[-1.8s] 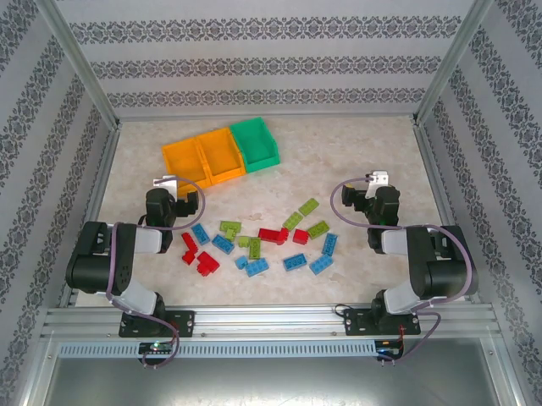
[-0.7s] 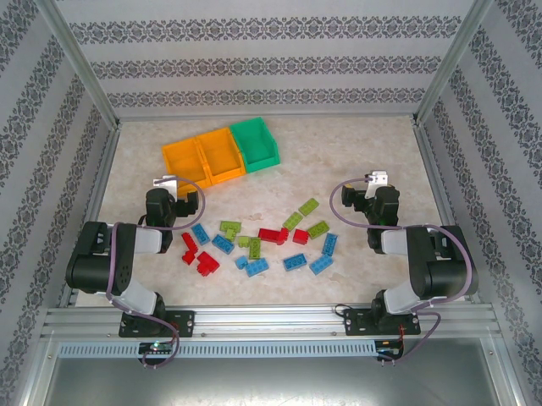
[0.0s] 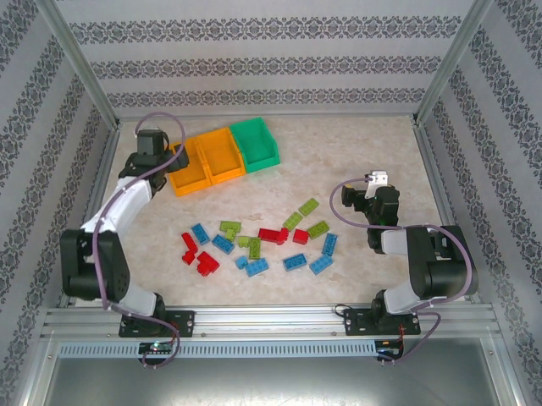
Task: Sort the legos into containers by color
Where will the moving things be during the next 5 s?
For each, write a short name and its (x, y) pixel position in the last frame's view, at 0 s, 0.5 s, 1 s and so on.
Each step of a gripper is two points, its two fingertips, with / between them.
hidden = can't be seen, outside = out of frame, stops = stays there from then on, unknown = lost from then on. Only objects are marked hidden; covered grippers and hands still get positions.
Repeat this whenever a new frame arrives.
orange bin: (186, 166) (186, 166) (199, 169) (211, 172) (221, 171) (231, 170) stops
orange bin: (221, 156) (221, 156) (235, 161) (248, 166) (258, 166) (268, 167) stops
green bin: (255, 145) (255, 145) (270, 153) (284, 160) (295, 161) (305, 162) stops
robot's left gripper: (148, 162)/(178, 154) (162, 185)/(181, 178) (175, 183)/(178, 182) (199, 187)/(202, 186) (212, 184)/(215, 183) (211, 186)/(222, 185) (198, 193)/(218, 189) (193, 202)/(215, 198) stops
robot's right gripper: (350, 185)/(378, 185) (350, 185)/(378, 185) (350, 185)/(378, 185) (350, 185)/(378, 185) (341, 176)/(368, 175) (308, 211)/(332, 203) (300, 231)/(314, 215) (296, 241)/(306, 224) (297, 248)/(304, 233) (298, 245)/(302, 237) (297, 217)/(302, 210)

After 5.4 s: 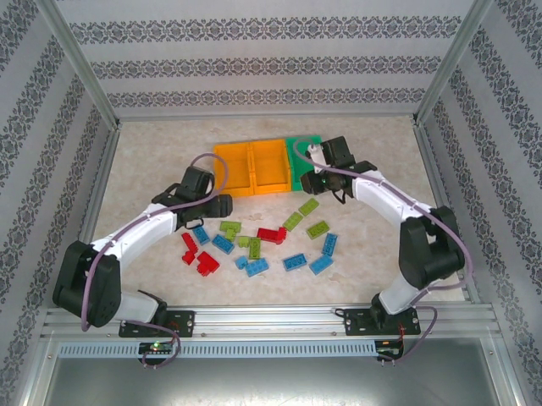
robot's left gripper: (203, 205)/(227, 205) (243, 214)/(263, 226) (269, 223)/(283, 236) (275, 231)/(286, 241) (275, 232)/(287, 240) (281, 234)/(290, 241) (286, 235)/(293, 241) (289, 234)/(292, 237) (289, 234)/(294, 237) (287, 232)/(296, 240) (285, 231)/(299, 243)
robot's right gripper: (306, 184)/(314, 181) (306, 169)/(316, 169) (301, 170)/(317, 171) (302, 157)/(321, 160) (315, 166)/(334, 170) (326, 172)/(345, 177) (333, 174)/(352, 179) (336, 177)/(355, 183) (335, 183)/(354, 189) stops

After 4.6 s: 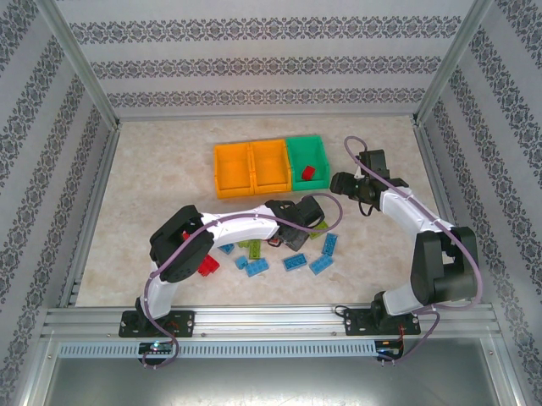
robot's left gripper: (286, 232)/(297, 240) (284, 231)/(299, 242) (283, 233)/(295, 243) (285, 235)/(293, 242) (290, 227)/(296, 231) (298, 168)/(305, 171) (303, 158)/(311, 160) (303, 159)/(314, 160) (286, 161)/(311, 162) (261, 183)/(288, 186) (280, 205)/(299, 219)
robot's right gripper: (336, 185)/(355, 191) (337, 184)/(356, 191) (338, 183)/(358, 190) (338, 183)/(358, 190) (338, 189)/(358, 196) (340, 199)/(359, 205) (325, 211)/(346, 214) (312, 214)/(337, 212) (305, 209)/(330, 206) (302, 209)/(324, 210) (329, 194)/(351, 202)

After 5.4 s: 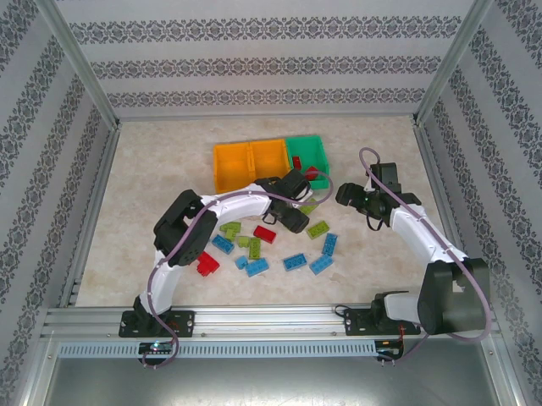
robot's left gripper: (283, 210)/(299, 225) (285, 218)/(294, 227) (283, 217)/(290, 223) (267, 169)/(276, 173) (261, 166)/(272, 168) (251, 171)/(274, 173) (245, 168)/(273, 169) (240, 180)/(268, 182) (235, 186)/(264, 189) (231, 196)/(259, 199) (230, 196)/(259, 198)
robot's right gripper: (342, 196)/(363, 205) (342, 197)/(364, 207) (342, 198)/(364, 207) (327, 202)/(350, 208) (311, 203)/(333, 209) (303, 208)/(324, 214) (298, 207)/(319, 213) (299, 208)/(319, 212) (305, 211)/(319, 212) (301, 210)/(320, 212) (310, 211)/(319, 211)

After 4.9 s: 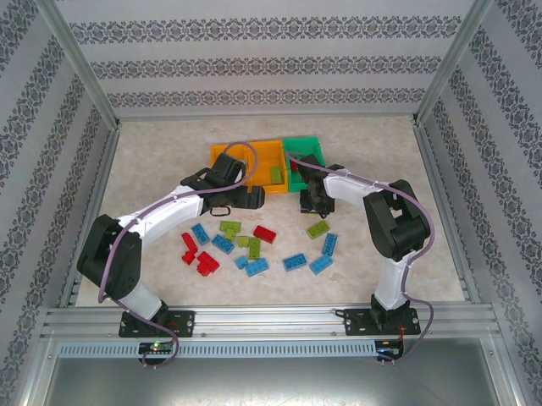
lime green brick: (308, 206) hidden hidden hidden (263, 178) stops
robot's left gripper: (230, 196)/(259, 198) (228, 199)/(256, 201) (219, 199)/(248, 202) (215, 202)/(244, 205) (210, 208)/(240, 211) (188, 217)/(220, 216) (166, 245)/(195, 237) (175, 249)/(196, 242) (180, 249)/(194, 244) (184, 246)/(190, 244) (186, 227)/(192, 225)
robot's right gripper: (309, 211)/(320, 211) (312, 212)/(321, 213) (289, 192)/(297, 192) (262, 175)/(268, 176) (257, 171)/(271, 175) (257, 172)/(275, 176) (266, 179)/(284, 182) (285, 175)/(304, 179) (306, 174)/(325, 180) (327, 180)/(347, 189) (334, 190)/(354, 199)

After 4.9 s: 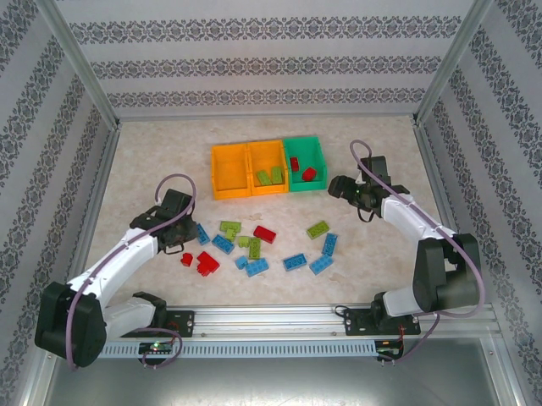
lime green brick: (318, 229) (318, 229) (318, 229) (318, 229) (318, 229) (318, 229) hidden hidden hidden hidden (260, 170)
robot's left gripper: (184, 233)/(190, 231) (233, 188)/(239, 188) (300, 160)/(305, 161) (306, 163)/(312, 164) (294, 166)/(313, 169) (287, 158)/(314, 160) (258, 164)/(284, 161) (248, 170)/(274, 167) (225, 179)/(253, 177) (197, 205)/(227, 202) (189, 222)/(218, 218)
robot's right gripper: (334, 189)/(354, 198) (333, 199)/(353, 208) (323, 207)/(343, 214) (316, 215)/(338, 219) (306, 225)/(332, 223) (306, 231)/(331, 221) (307, 241)/(329, 228) (309, 237)/(324, 228) (286, 201)/(303, 196) (259, 172)/(276, 172) (253, 166)/(271, 168)

